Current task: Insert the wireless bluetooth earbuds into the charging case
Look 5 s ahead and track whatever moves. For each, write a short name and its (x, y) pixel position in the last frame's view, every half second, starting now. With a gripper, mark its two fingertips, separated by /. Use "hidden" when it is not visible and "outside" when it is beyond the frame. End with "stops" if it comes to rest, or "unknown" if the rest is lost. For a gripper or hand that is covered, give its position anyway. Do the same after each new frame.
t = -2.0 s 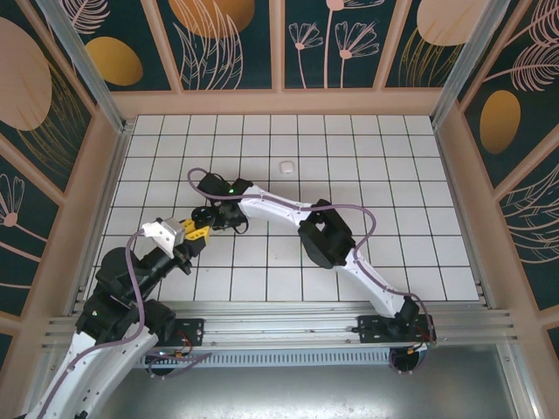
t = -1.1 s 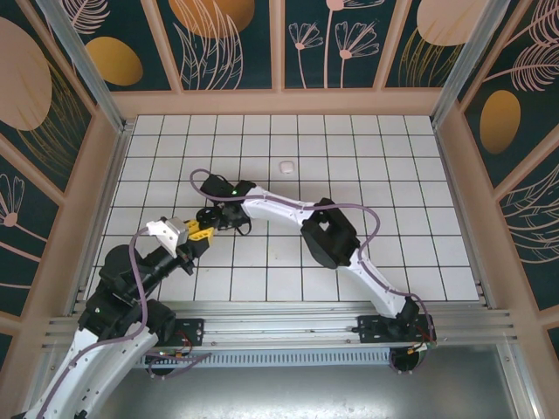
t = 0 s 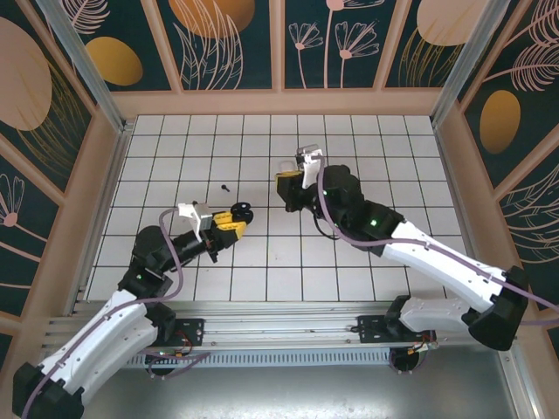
black round charging case: (241, 214) (245, 212) (247, 211) (248, 211) (248, 211) (247, 212) (247, 212) (248, 211) (244, 211) (228, 209) (222, 210)
black wireless earbud: hidden hidden hidden hidden hidden hidden hidden hidden (248, 207) (230, 205) (225, 207)
robot's left gripper: (241, 218)/(243, 222) (250, 214)/(252, 218) (252, 215)/(253, 219) (251, 216)/(253, 219) (252, 217)/(253, 221) (252, 218)/(253, 222) (251, 217)/(253, 220) (251, 216)/(252, 219) (245, 215)/(247, 218) (227, 213)/(230, 216) (221, 215)/(224, 217)
robot's right gripper: (279, 178)/(281, 177) (261, 194)/(263, 192) (249, 203)/(251, 200) (246, 205)/(248, 203) (246, 209)/(248, 207) (247, 215)/(248, 212) (239, 222)/(246, 208) (242, 204)/(254, 188) (267, 168)/(282, 160) (256, 172)/(269, 170) (220, 180)/(231, 177)

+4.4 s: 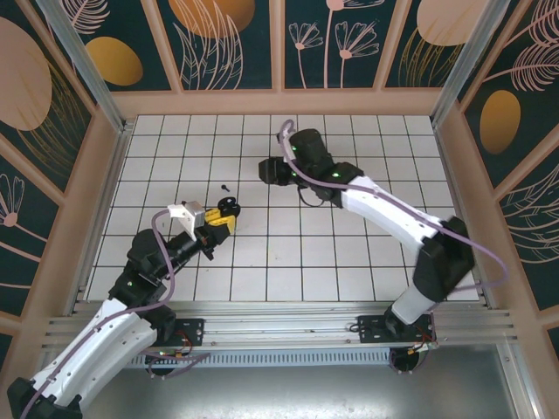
black round charging case: (229, 209) (223, 210) (218, 212) (215, 212) (218, 213) (235, 214) (252, 212) (258, 210) (261, 210) (266, 210) (269, 210)
black wireless earbud: (231, 205) (226, 207) (221, 208) (218, 209) (221, 209) (238, 209) (256, 208) (261, 206) (265, 206) (270, 207) (273, 207)
black wireless earbud: (225, 188) hidden hidden hidden hidden hidden hidden hidden (330, 230) hidden hidden
robot's left gripper: (229, 213)/(231, 216) (223, 216)/(226, 218) (217, 217)/(220, 218) (216, 217)/(219, 219) (216, 217)/(220, 219) (237, 218)/(239, 220) (254, 214)/(256, 216) (258, 214)/(260, 216) (263, 216)/(265, 218) (268, 215)/(270, 217) (269, 215)/(271, 217)
robot's right gripper: (262, 168)/(276, 167) (225, 177)/(236, 174) (219, 187)/(230, 183) (220, 187)/(227, 184) (231, 187)/(233, 186) (278, 196)/(279, 195) (333, 225)/(336, 226) (320, 221)/(332, 225) (340, 225)/(348, 230) (334, 231)/(341, 235) (329, 228)/(336, 231)

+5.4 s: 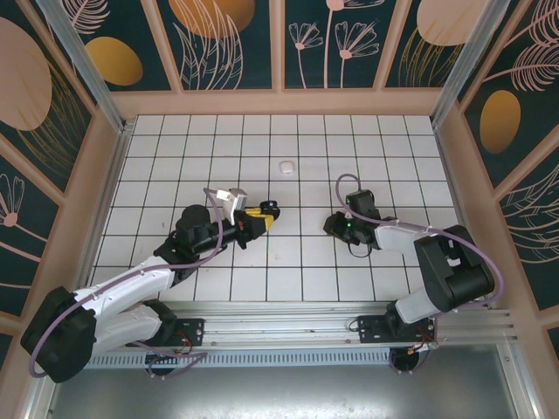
black round charging case: (269, 210) (269, 210) (272, 211) (281, 209) (299, 201) (305, 195) (306, 189) stops
black wireless earbud: (273, 207) (273, 207) (276, 208) (285, 205) (301, 196) (307, 191) (307, 185) hidden hidden hidden hidden
robot's left gripper: (269, 215)/(271, 217) (269, 215)/(271, 217) (270, 215)/(272, 217) (280, 213)/(282, 215) (297, 205)/(300, 208) (305, 200)/(308, 202) (305, 194)/(308, 197) stops
robot's right gripper: (327, 227)/(333, 230) (325, 225)/(329, 227) (327, 219)/(331, 220) (328, 197)/(332, 198) (321, 186)/(325, 186) (318, 177)/(322, 178) (316, 179)/(320, 180) (313, 180)/(316, 181) (311, 181)/(314, 182) stops

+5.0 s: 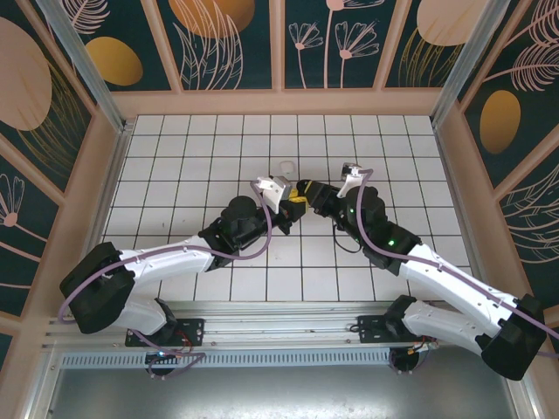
black round charging case: (305, 189) (304, 188) (303, 187) (302, 184) (301, 181) (299, 192) (301, 203) (304, 207) (301, 211) (295, 222) (289, 231)
black wireless earbud: hidden hidden hidden hidden (298, 176) (296, 186) (298, 197) hidden hidden hidden hidden
robot's left gripper: (303, 194)/(306, 196) (303, 192)/(306, 194) (302, 191)/(305, 193) (303, 188)/(306, 190) (302, 185)/(305, 188) (293, 190)/(296, 194) (301, 209)/(302, 213) (302, 209)/(303, 212) (299, 208)/(300, 212) (291, 212)/(293, 214) (286, 239)/(289, 240)
robot's right gripper: (309, 184)/(315, 186) (308, 182)/(315, 184) (306, 182)/(315, 184) (304, 183)/(314, 185) (306, 175)/(317, 178) (329, 157)/(340, 160) (304, 179)/(308, 181) (297, 187)/(301, 188) (308, 189)/(310, 187) (318, 191)/(325, 192) (333, 204)/(349, 208)

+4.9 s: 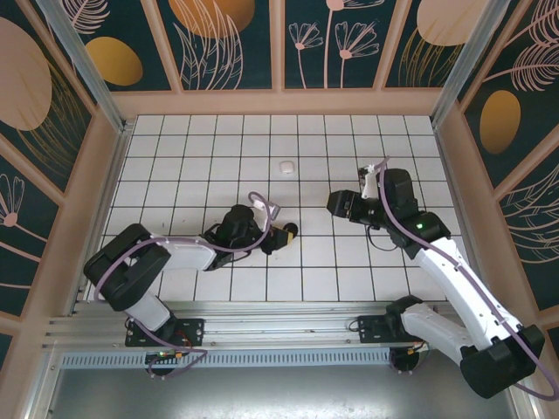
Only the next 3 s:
robot's left gripper: (287, 233)/(290, 235) (288, 244)/(290, 245) (276, 234)/(290, 238) (230, 181)/(261, 189) (170, 188)/(202, 187) (154, 197)/(186, 195) (149, 194)/(181, 190)
robot's right gripper: (328, 200)/(343, 204) (350, 210)/(371, 216) (373, 208)/(402, 222) (391, 200)/(421, 213) (386, 191)/(416, 199) (384, 189)/(413, 196) (379, 189)/(408, 194)

